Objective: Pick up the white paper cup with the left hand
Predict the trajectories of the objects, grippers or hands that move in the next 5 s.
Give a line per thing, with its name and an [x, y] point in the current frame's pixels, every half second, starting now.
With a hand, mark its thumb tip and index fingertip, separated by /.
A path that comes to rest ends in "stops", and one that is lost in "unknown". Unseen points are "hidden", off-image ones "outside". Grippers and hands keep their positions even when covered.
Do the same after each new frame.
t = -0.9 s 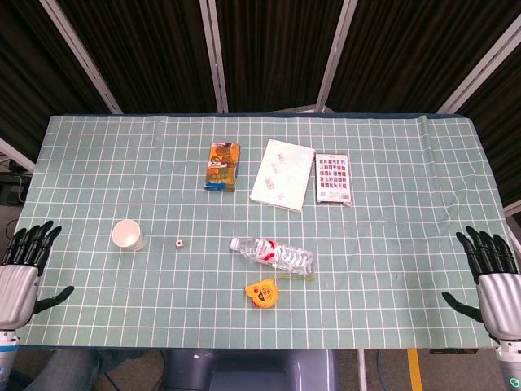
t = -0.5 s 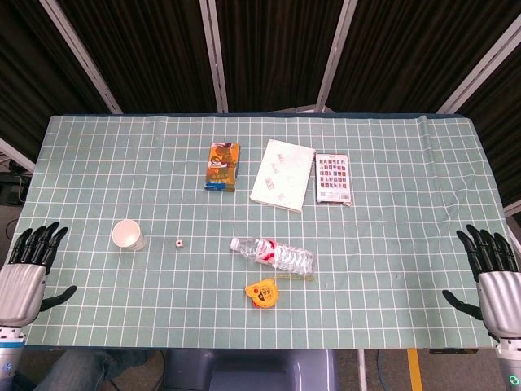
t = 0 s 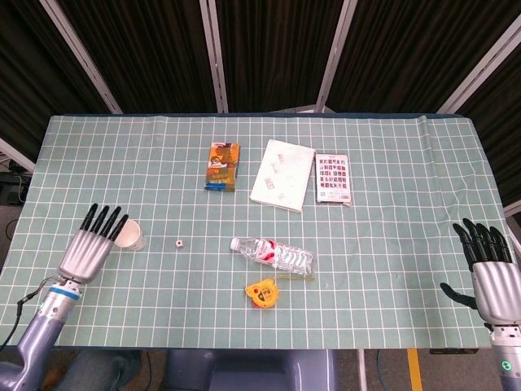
white paper cup: [129, 235] [129, 235] [129, 234] [134, 233] [137, 234] [139, 219] [139, 219] [139, 219] [138, 221] [140, 221] [163, 220]
left robot hand: [116, 248]/[127, 216] [138, 248]/[155, 218] [132, 245]/[145, 219] [134, 245]/[138, 220] [137, 246]/[138, 215] [131, 246]/[139, 199] [143, 234]/[158, 196] [145, 233]/[160, 206] [143, 234]/[155, 213] [145, 232]/[148, 209] [164, 229]/[162, 205]

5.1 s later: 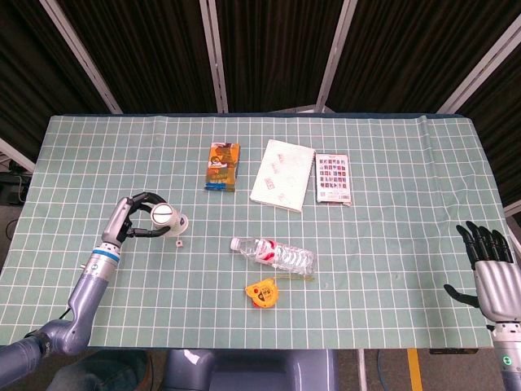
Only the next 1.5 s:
white paper cup: [169, 220] [182, 238] stops
left robot hand: [168, 228]/[165, 204] [181, 245]/[178, 221] [179, 247]/[177, 222] [164, 244]/[152, 188]

